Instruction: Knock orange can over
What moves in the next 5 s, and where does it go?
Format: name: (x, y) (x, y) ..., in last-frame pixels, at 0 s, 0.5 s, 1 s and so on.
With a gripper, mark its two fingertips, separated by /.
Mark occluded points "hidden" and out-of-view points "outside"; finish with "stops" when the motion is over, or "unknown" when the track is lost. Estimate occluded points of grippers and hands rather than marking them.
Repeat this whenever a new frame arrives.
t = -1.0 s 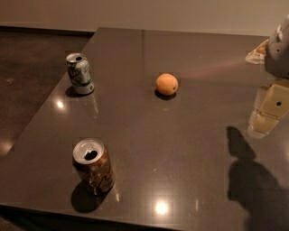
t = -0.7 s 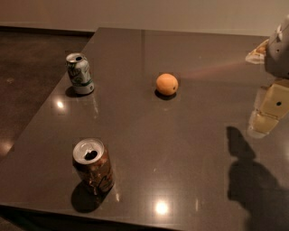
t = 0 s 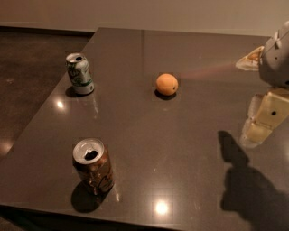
orange soda can: (94, 166) (94, 166) (94, 166) (94, 166) (94, 166) (94, 166) (94, 166) (99, 161) (112, 150) (135, 137) (156, 134)
robot gripper: (246, 144)/(237, 65) (215, 172)/(207, 83) (179, 195)/(176, 100) (143, 203)/(153, 111) (108, 206)/(131, 117) (84, 206)/(111, 120) (64, 203)/(93, 126) (68, 178)/(86, 133) (82, 160)/(97, 126) (105, 145)/(117, 119) (129, 144)/(137, 120)

